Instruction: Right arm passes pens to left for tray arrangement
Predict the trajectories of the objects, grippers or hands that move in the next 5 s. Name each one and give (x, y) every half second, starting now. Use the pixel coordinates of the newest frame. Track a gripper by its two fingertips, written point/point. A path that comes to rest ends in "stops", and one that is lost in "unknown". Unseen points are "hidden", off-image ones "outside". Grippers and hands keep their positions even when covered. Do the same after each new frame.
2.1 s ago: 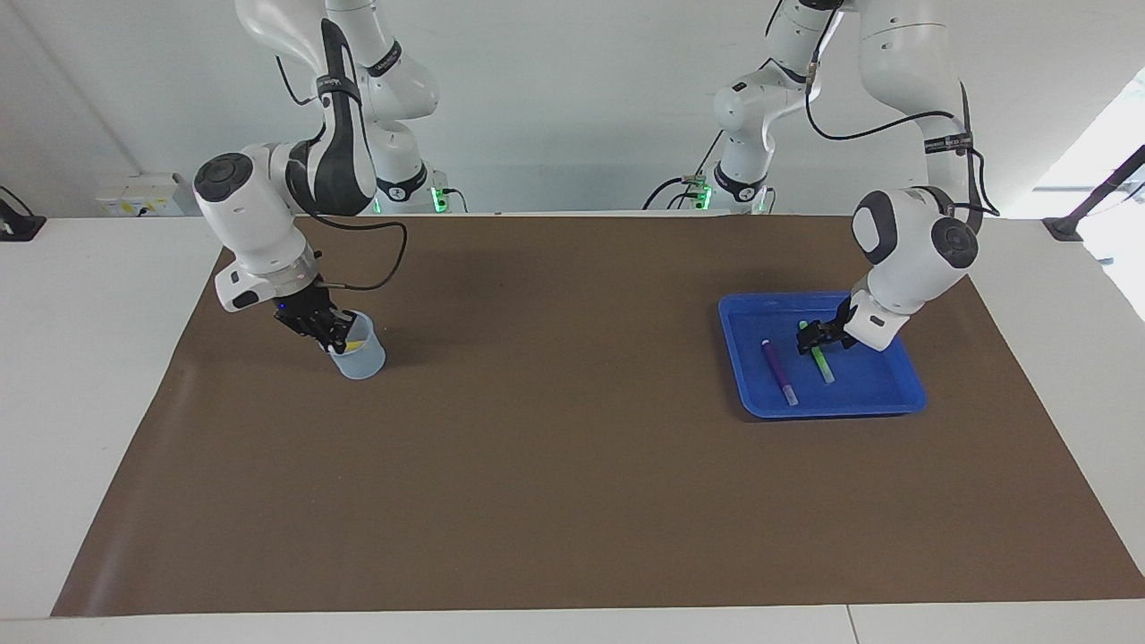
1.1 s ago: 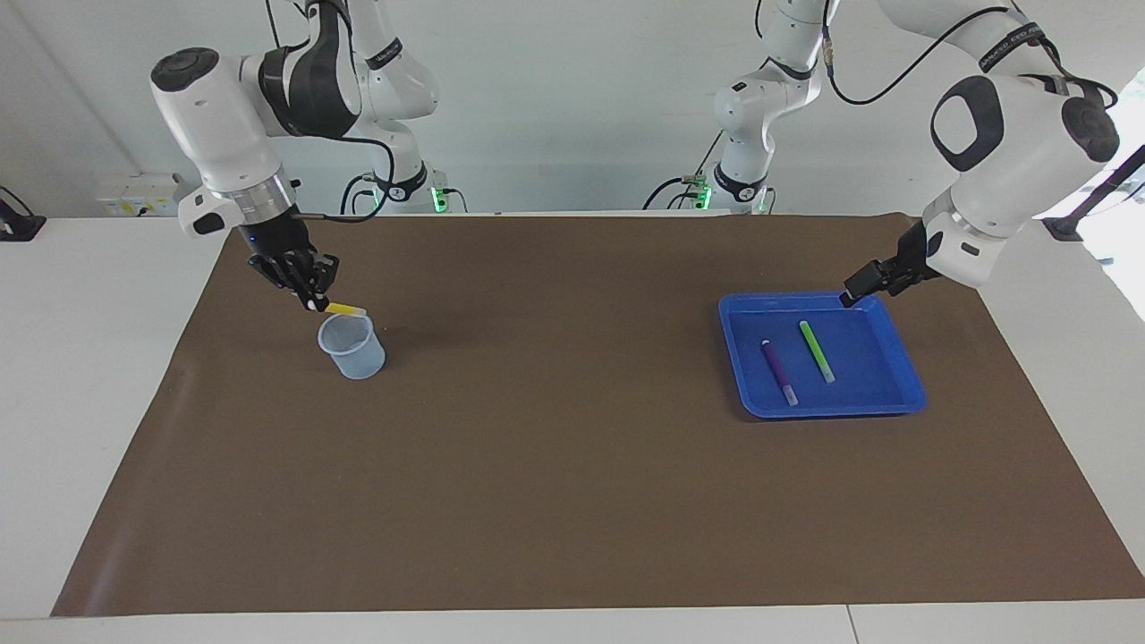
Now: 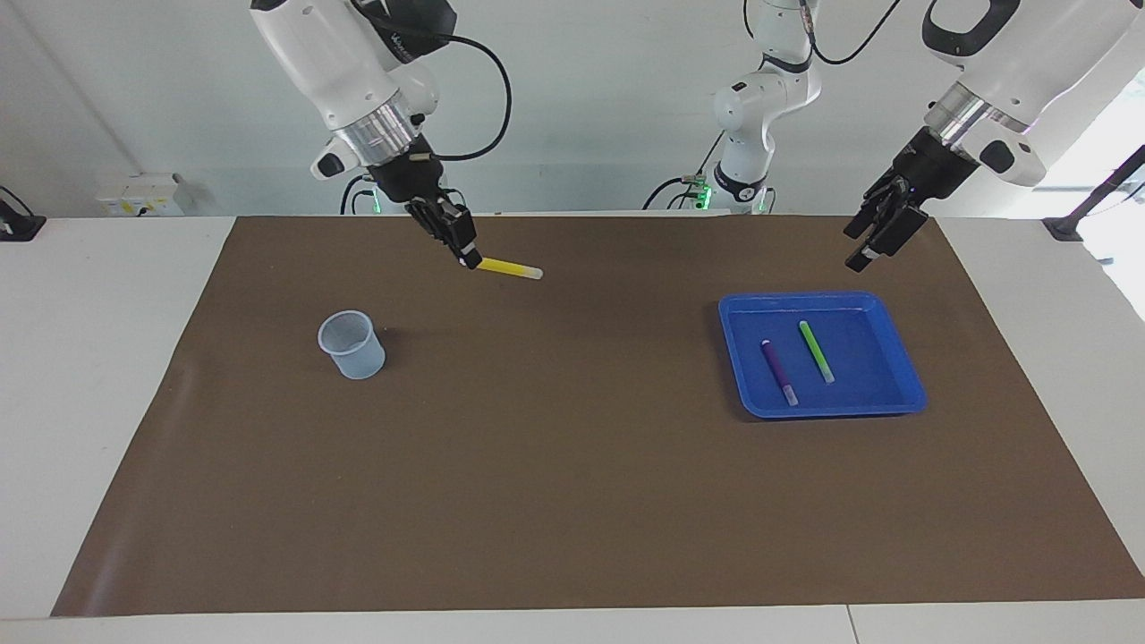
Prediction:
yellow pen: (508, 268) (644, 232) (696, 218) (725, 193) (732, 186) (733, 184) (733, 184) (733, 184) (733, 184) (744, 188) (818, 208)
robot's left gripper: (857, 263)/(846, 231) (821, 225)/(793, 192) (783, 211)/(748, 179) (758, 202)/(723, 172) (749, 205)/(718, 175) (745, 200)/(719, 176) (741, 197)/(724, 181) (740, 194)/(733, 188) (740, 193)/(733, 188) (755, 196)/(748, 191) (835, 216)/(830, 210)
robot's right gripper: (508, 253)/(513, 256) (598, 228)/(601, 232) (658, 213)/(661, 219) (682, 191)/(686, 196) (691, 186)/(695, 191) (691, 186)/(695, 191) (691, 186)/(695, 191) (692, 185)/(696, 190) (687, 187)/(695, 196) (615, 213)/(637, 241) (490, 242)/(529, 261)

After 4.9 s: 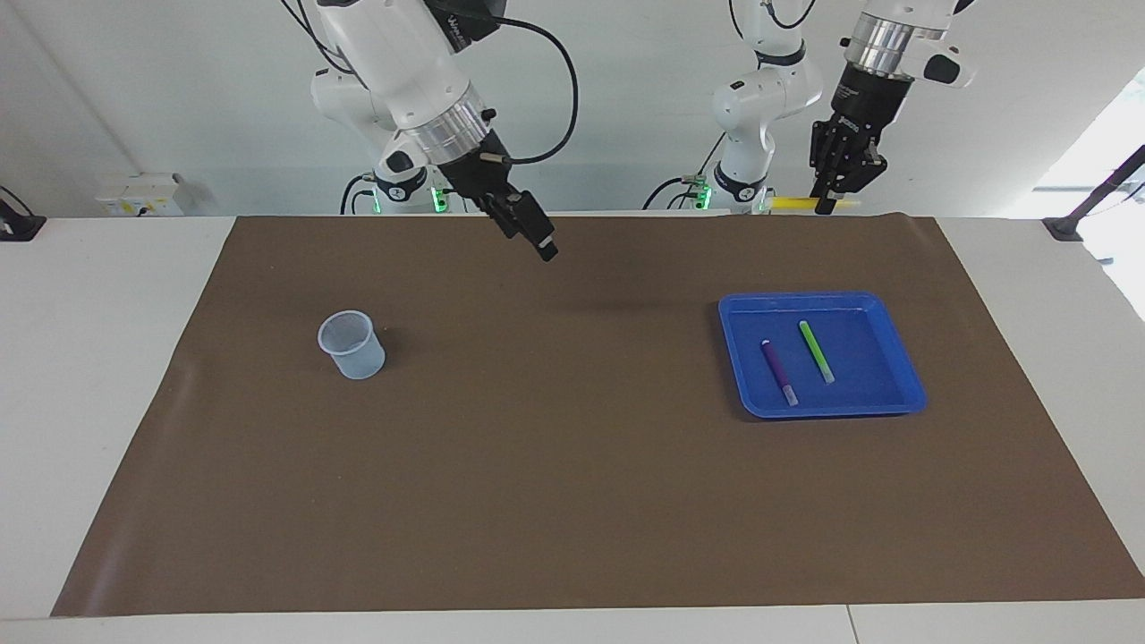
yellow pen: (814, 204) (840, 234) (860, 291) (863, 331) (860, 344) stops
robot's left gripper: (825, 212)/(819, 206) (846, 249)/(846, 243) (865, 299)/(870, 296) (867, 339)/(876, 337) (860, 353)/(868, 352) (852, 353)/(883, 347) (875, 340)/(920, 330) (885, 288)/(936, 277) (872, 211)/(926, 201) (878, 218)/(932, 209) (863, 223)/(918, 215)
robot's right gripper: (512, 236)/(547, 256) (392, 270)/(442, 282) (272, 284)/(331, 294) (228, 251)/(289, 264) (221, 228)/(285, 242) (237, 230)/(301, 242) (240, 229)/(304, 241) (248, 228)/(311, 240) stops

